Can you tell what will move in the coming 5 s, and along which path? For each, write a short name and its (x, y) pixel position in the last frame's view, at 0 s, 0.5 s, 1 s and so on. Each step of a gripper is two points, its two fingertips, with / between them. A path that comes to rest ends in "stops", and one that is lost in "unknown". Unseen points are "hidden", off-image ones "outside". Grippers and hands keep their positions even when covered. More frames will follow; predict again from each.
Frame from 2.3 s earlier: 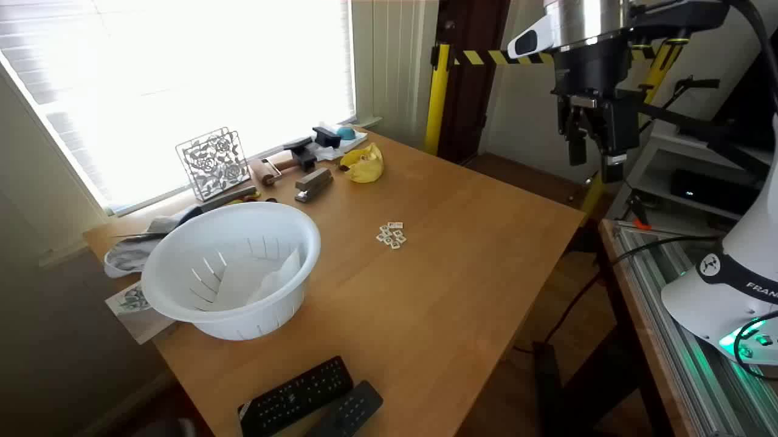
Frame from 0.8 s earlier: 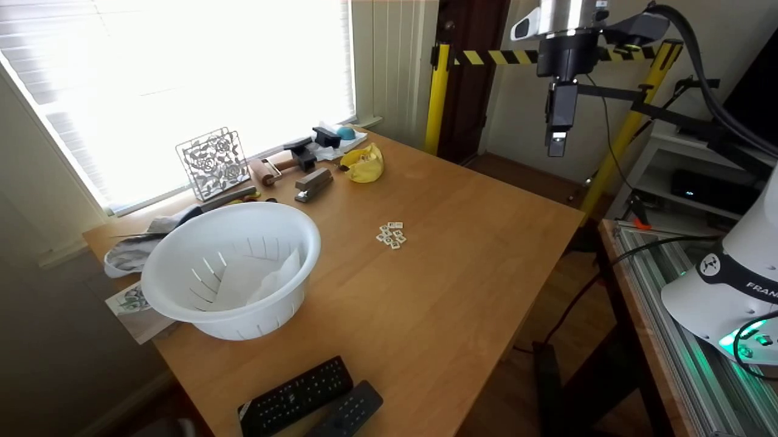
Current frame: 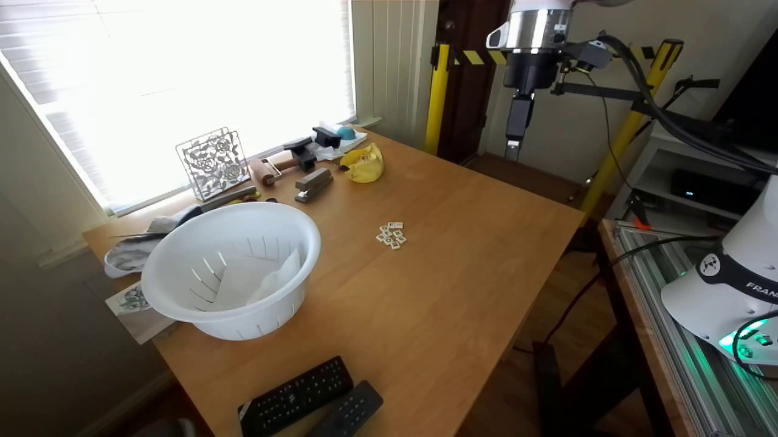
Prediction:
gripper: (515, 148)/(510, 159) (510, 149)/(504, 162) (471, 150)/(463, 165) (438, 170)/(435, 189) (424, 178)/(422, 198) (419, 193)/(420, 216) (406, 218)/(408, 237) (399, 230)/(399, 236) (395, 238)/(395, 238) (394, 242)/(394, 242) (391, 244)/(391, 244)

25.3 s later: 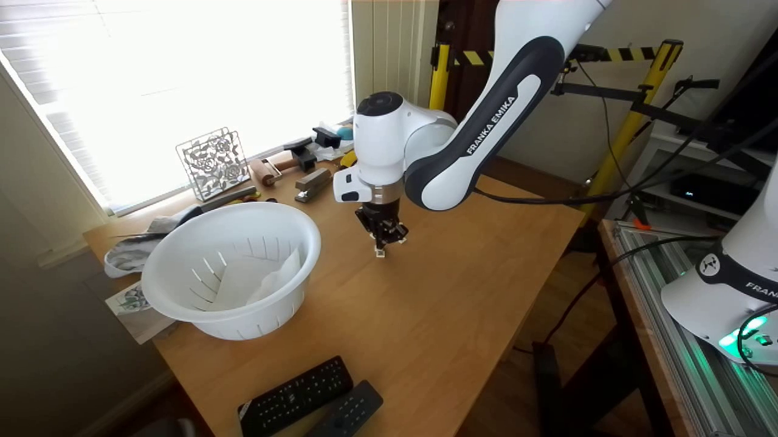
gripper: (381, 245)/(381, 245) (383, 245)/(383, 245) (387, 238)/(387, 238) (392, 232)/(392, 233) (402, 235)/(403, 236) (406, 233)/(406, 233) (407, 230)/(407, 230) (407, 227)/(407, 227) (404, 227)/(404, 227) (401, 232)/(401, 232) (392, 236)/(392, 236)

